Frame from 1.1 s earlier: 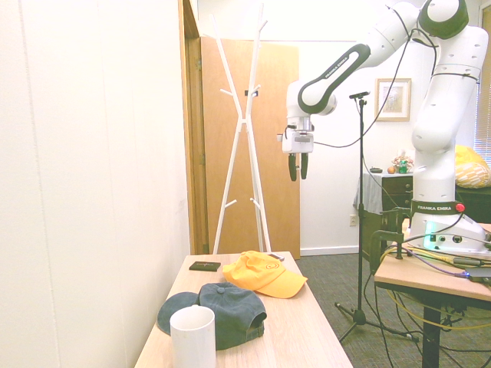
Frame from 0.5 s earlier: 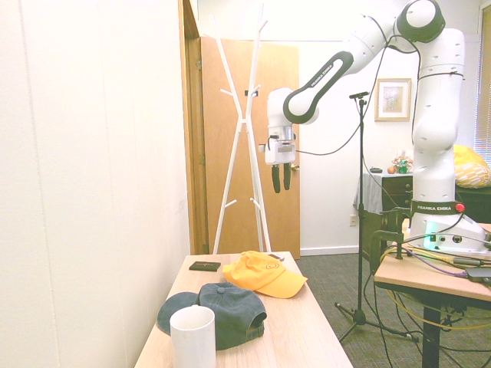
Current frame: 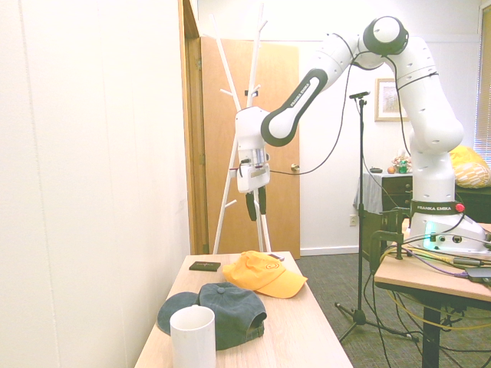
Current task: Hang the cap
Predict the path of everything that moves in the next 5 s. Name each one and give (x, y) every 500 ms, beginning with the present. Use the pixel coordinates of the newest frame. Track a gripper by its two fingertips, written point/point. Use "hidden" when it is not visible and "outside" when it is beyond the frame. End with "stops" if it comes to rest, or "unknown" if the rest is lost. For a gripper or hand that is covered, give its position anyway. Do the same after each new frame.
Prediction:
yellow baseball cap: (263, 274) (263, 274) (263, 274) (262, 274) (260, 274) (256, 263) (249, 234) (242, 204) (250, 164) (264, 125) (269, 96)
robot gripper: (253, 221)/(263, 215) (248, 244)/(257, 235) (248, 259)/(255, 249) (246, 261)/(251, 253) (242, 260)/(246, 256) (240, 247)/(243, 244) (239, 214)/(242, 211) (238, 181)/(241, 178) (247, 140)/(249, 137) (259, 104)/(261, 101) (264, 75)/(266, 72)

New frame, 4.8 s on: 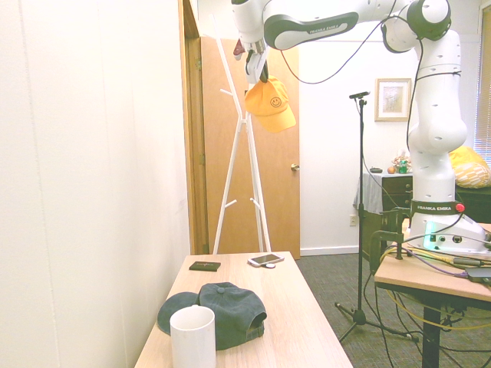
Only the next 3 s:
yellow baseball cap: (269, 103) (268, 85) (260, 100) (260, 110) (259, 115) stops
robot gripper: (264, 82)/(266, 80) (263, 64)/(265, 61) (256, 80)/(259, 77) (256, 91)/(259, 88) (255, 98)/(258, 95) (254, 99)/(257, 94) (252, 103)/(259, 90)

